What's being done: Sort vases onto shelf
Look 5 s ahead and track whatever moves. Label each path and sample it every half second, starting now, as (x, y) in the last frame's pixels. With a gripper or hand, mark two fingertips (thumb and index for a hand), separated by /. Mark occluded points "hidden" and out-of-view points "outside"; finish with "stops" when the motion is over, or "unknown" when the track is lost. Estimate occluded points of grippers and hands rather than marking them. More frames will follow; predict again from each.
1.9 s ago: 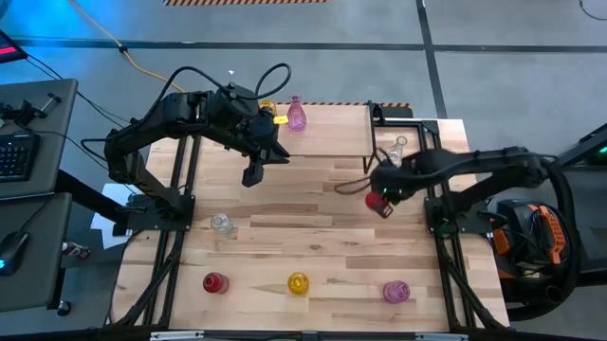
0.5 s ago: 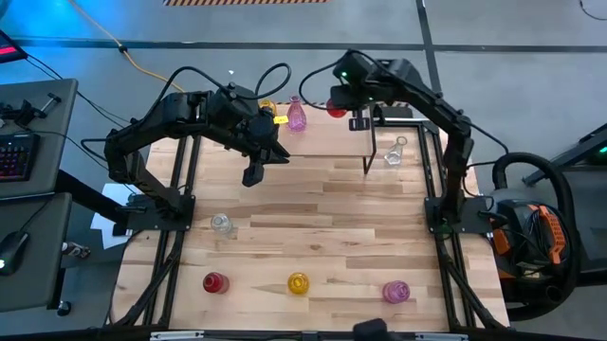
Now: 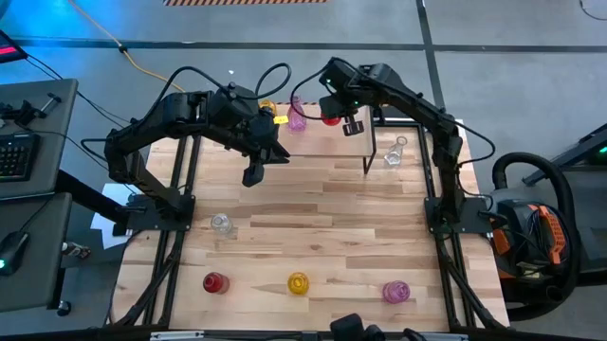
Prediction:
robot's left gripper: (289, 157)/(289, 161) (290, 156)/(289, 161) (289, 142)/(289, 146) (288, 141)/(288, 145) (286, 142)/(286, 146) (286, 142)/(286, 146) (284, 143)/(284, 147) stops
robot's right gripper: (337, 109)/(337, 109) (331, 113)/(331, 113) (329, 115)/(329, 115) (331, 114)/(331, 114) (331, 115)/(331, 114) (330, 114)/(329, 112) (329, 114)/(329, 112) (329, 115)/(328, 113) (333, 109)/(332, 106) (363, 98)/(363, 96) (384, 86)/(387, 81)

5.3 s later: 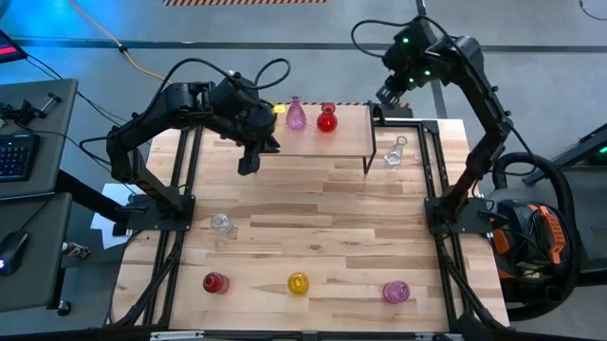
clear tapered glass vase: (396, 152) (396, 152) (396, 152) (396, 152) (396, 152) (396, 152) (396, 152) (399, 153) (403, 149) (409, 126) (410, 85)
human hand: outside outside outside outside outside outside (500, 277)/(485, 264) (472, 279)/(459, 265) (474, 278)/(461, 264) (476, 276)/(463, 260) (474, 276)/(462, 256)
robot's right gripper: (384, 87)/(388, 83) (405, 134)/(408, 131) (397, 140)/(400, 137) (397, 141)/(400, 139) (394, 145)/(397, 143) (398, 143)/(401, 141) (398, 148)/(401, 145) (401, 147)/(402, 147) (405, 147)/(405, 147) (414, 118)/(414, 118) (425, 78)/(425, 78)

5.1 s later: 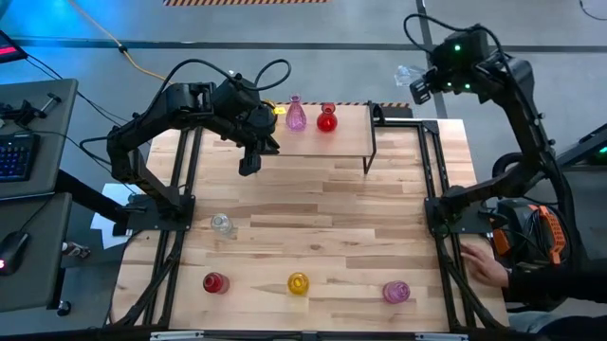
clear tapered glass vase: (411, 77) (377, 93) (358, 102) (359, 111) (360, 116) stops
robot's right gripper: (422, 76)/(422, 76) (387, 88)/(388, 88) (367, 96)/(367, 96) (367, 108)/(367, 108) (368, 109)/(368, 109) (364, 110)/(365, 110) (363, 110)/(363, 110) (363, 111)/(363, 111) (361, 113)/(362, 110) stops

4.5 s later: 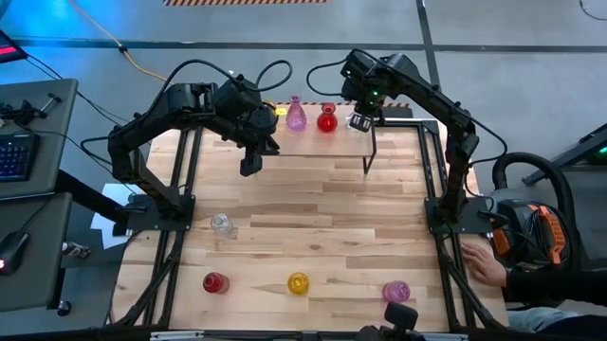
human hand: (474, 275)/(462, 253) (474, 275)/(462, 253) (473, 275)/(462, 253) (473, 275)/(461, 252) (472, 275)/(461, 252) (473, 275)/(461, 252) (474, 275)/(461, 252) (481, 283)/(466, 264) (482, 287)/(467, 269) stops
robot's left gripper: (278, 149)/(278, 153) (278, 149)/(278, 153) (278, 149)/(278, 153) (278, 149)/(278, 153) (278, 149)/(278, 153) (278, 149)/(278, 153) (278, 149)/(278, 153) (278, 150)/(278, 153) (272, 157)/(272, 161) (255, 182)/(255, 185) (237, 196)/(236, 200)
robot's right gripper: (361, 111)/(362, 108) (358, 109)/(359, 106) (359, 109)/(360, 106) (358, 110)/(360, 105) (359, 108)/(361, 102) (360, 102)/(363, 96) (360, 105)/(363, 98) (346, 126)/(348, 120) (336, 161)/(338, 156) (335, 192)/(338, 186) (331, 226)/(335, 221)

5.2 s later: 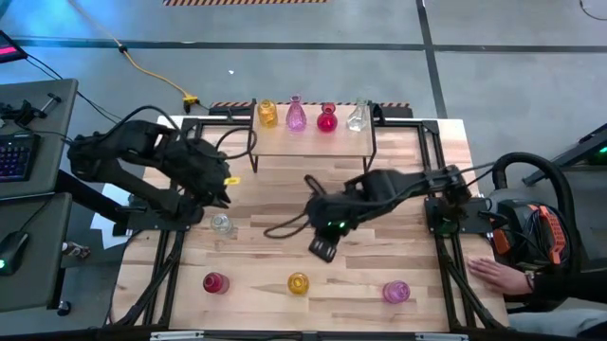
human hand: (487, 287)/(469, 270) (486, 292)/(472, 273) (486, 297)/(475, 275) (483, 301)/(477, 277) stops
robot's left gripper: (229, 203)/(228, 207) (220, 217)/(218, 221) (219, 221)/(218, 225) (230, 223)/(229, 227) stops
robot's right gripper: (315, 242)/(318, 235) (298, 265)/(300, 258) (300, 269)/(301, 261) (300, 282)/(297, 275) (305, 293)/(301, 286) (300, 295)/(297, 288) (301, 291)/(298, 284) (301, 290)/(299, 283) (299, 283)/(298, 282) (299, 281)/(299, 280) (303, 277)/(303, 277)

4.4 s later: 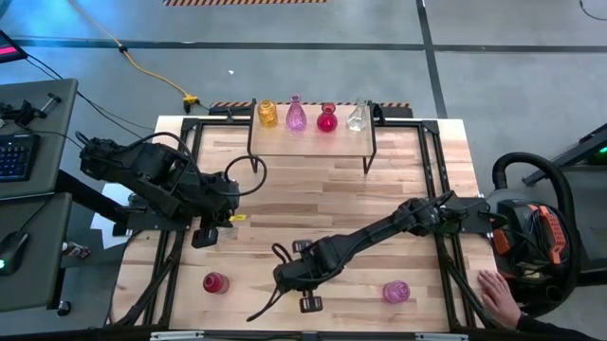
robot's left gripper: (232, 222)/(232, 226) (231, 221)/(230, 226) (229, 221)/(228, 226) (224, 232)/(223, 236) (227, 230)/(226, 234) (228, 223)/(227, 233) (242, 220)/(239, 235) (278, 230)/(276, 246) (290, 234)/(287, 250) (294, 239)/(290, 254) (295, 238)/(292, 253)
robot's right gripper: (299, 281)/(299, 281) (303, 278)/(303, 278) (301, 270)/(301, 270) (299, 267)/(299, 267) (298, 268)/(298, 268) (297, 266)/(297, 266) (296, 260)/(296, 260) (299, 246)/(299, 246) (299, 247)/(299, 247) (296, 250)/(296, 250) (293, 250)/(293, 250)

